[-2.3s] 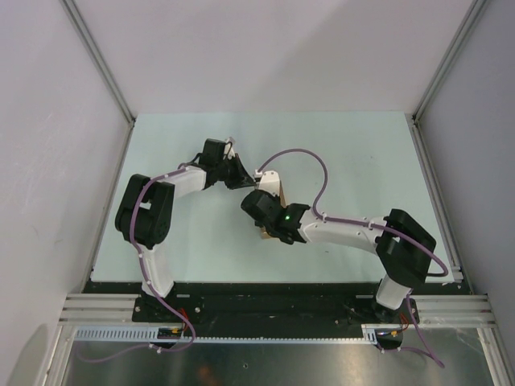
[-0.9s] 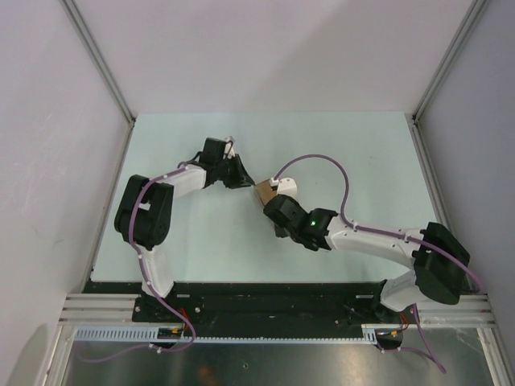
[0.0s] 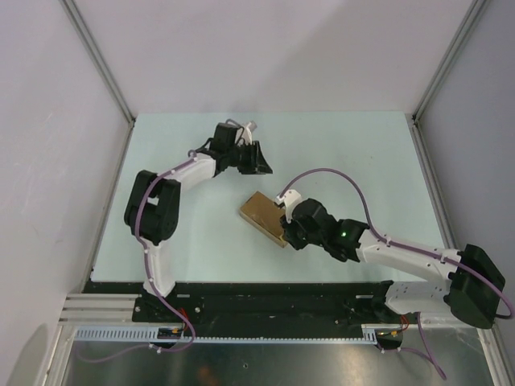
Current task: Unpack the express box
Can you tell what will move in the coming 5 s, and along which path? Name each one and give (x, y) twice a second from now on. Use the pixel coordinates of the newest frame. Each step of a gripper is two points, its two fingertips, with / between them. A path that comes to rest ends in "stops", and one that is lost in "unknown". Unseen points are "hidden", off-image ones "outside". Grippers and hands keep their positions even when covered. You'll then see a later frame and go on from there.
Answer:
brown cardboard box: (267, 219) (267, 219) (267, 219) (267, 217) (272, 213) (277, 211) stops
yellow utility knife: (286, 235) (287, 234) (289, 227) (281, 243) hidden hidden hidden hidden (296, 191) hidden hidden
robot's left gripper: (266, 171)/(271, 171) (268, 198)/(270, 198) (270, 209)/(271, 209) (271, 174)/(274, 174) (268, 181)/(272, 181) (267, 194)/(271, 194) (263, 211)/(266, 211) (255, 198)/(259, 198) (278, 184)/(281, 184) (284, 189)/(286, 189) (281, 194)/(284, 194)
robot's right gripper: (285, 236)/(286, 234) (287, 233)/(289, 231) (289, 224)/(291, 223) (279, 244)/(281, 243) (287, 234)/(289, 233) (305, 216)/(307, 216) (301, 196)/(303, 195) (300, 186)/(302, 186) (294, 190)/(297, 190) (296, 195)/(298, 195) (297, 196)/(299, 196)

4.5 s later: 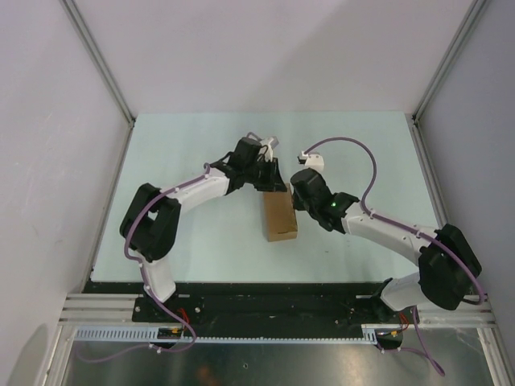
yellow utility knife: hidden hidden hidden hidden hidden hidden hidden (301, 232) (305, 224) (312, 217) (311, 216)
robot's right gripper: (296, 195)/(298, 195) (297, 196)/(299, 195) (296, 198)/(298, 198) (297, 213)/(300, 212) (298, 220)/(301, 220) (300, 225)/(302, 224) (299, 227)/(301, 227) (300, 230)/(302, 230) (301, 229)/(303, 229) (314, 209)/(316, 209) (314, 214)/(317, 214)

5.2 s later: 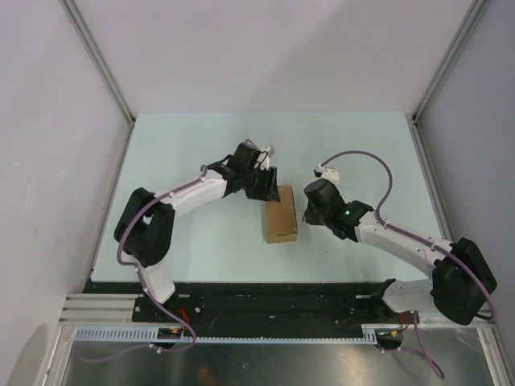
brown cardboard box: (281, 214) (278, 215) (275, 215) (273, 216) (252, 207) (252, 207) (252, 207) (258, 207) stops
yellow utility knife: (307, 218) (302, 219) (296, 220) (300, 218) (304, 217) (304, 217) (301, 216) (300, 214) (301, 212) (277, 219) (249, 218)
robot's left gripper: (269, 198)/(279, 199) (263, 205)/(269, 206) (261, 204)/(265, 205) (259, 204)/(263, 205) (240, 212)/(242, 211) (231, 211)/(236, 210) (226, 227)/(233, 224) (247, 241)/(251, 239) (238, 219)/(240, 218) (239, 149)/(244, 147) (251, 163)/(255, 162)
robot's right gripper: (308, 213)/(310, 213) (304, 212)/(306, 212) (296, 216)/(298, 216) (300, 215)/(302, 214) (305, 213)/(307, 213) (306, 213)/(308, 213) (302, 211)/(304, 211) (301, 211)/(303, 211) (303, 209)/(305, 208) (278, 219)/(280, 218) (250, 217)/(252, 216)

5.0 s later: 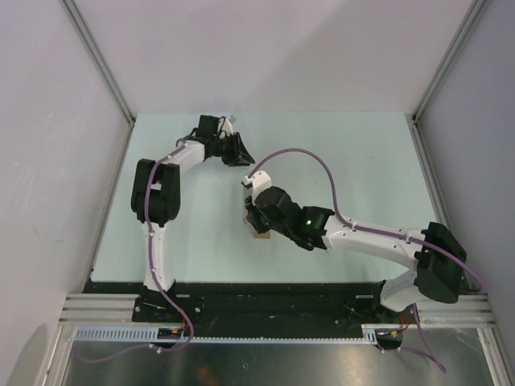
brown cardboard box: (261, 207) (265, 207) (275, 202) (282, 201) (282, 201) (282, 201) (281, 205) stops
yellow utility knife: (249, 218) hidden hidden hidden hidden (305, 230) (306, 226) (314, 216) (324, 203) (322, 196) (317, 193)
robot's left gripper: (250, 163)/(254, 162) (252, 182)/(256, 180) (250, 179)/(254, 178) (252, 182)/(258, 181) (253, 175)/(262, 174) (257, 175)/(267, 172) (263, 185)/(269, 183) (258, 190)/(265, 189) (273, 175)/(277, 175) (293, 189)/(304, 193) (279, 191)/(293, 198)
robot's right gripper: (249, 216)/(251, 215) (266, 220)/(268, 219) (285, 218)/(288, 217) (312, 211)/(314, 211) (318, 197)/(320, 197) (318, 211)/(320, 211) (304, 222)/(306, 222) (314, 211)/(316, 211) (328, 201)/(330, 201) (323, 197)/(325, 197) (318, 191)/(321, 191)

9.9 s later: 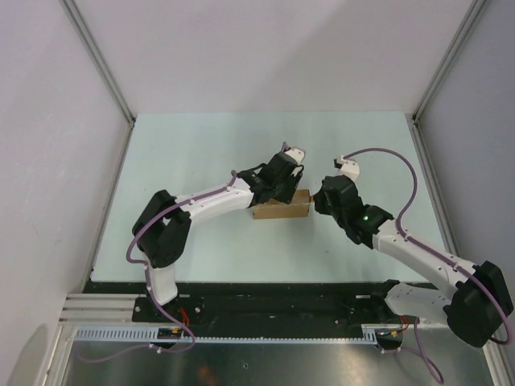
brown cardboard box: (281, 204) (281, 203) (281, 203) (281, 202) (281, 201) (281, 201) (281, 201) (281, 201) (280, 198) (278, 194) (276, 192)
yellow utility knife: (315, 199) (313, 196) (313, 195) (313, 193) (315, 191) (314, 198) (307, 215) (305, 215) (308, 202) (305, 188) (298, 178)
robot's left gripper: (279, 189)/(290, 195) (280, 188)/(290, 193) (280, 188)/(290, 193) (281, 188)/(290, 192) (281, 188)/(290, 192) (280, 186)/(291, 191) (273, 178)/(290, 185) (240, 183)/(256, 186) (263, 191)/(276, 194) (267, 194)/(278, 196) (266, 189)/(278, 191)
robot's right gripper: (316, 197)/(318, 198) (313, 194)/(315, 194) (314, 193)/(316, 193) (313, 192)/(315, 191) (316, 192)/(318, 191) (317, 193)/(319, 193) (307, 215)/(309, 215) (305, 211)/(307, 211) (313, 201)/(315, 201) (306, 183)/(308, 183) (303, 173)/(305, 173)

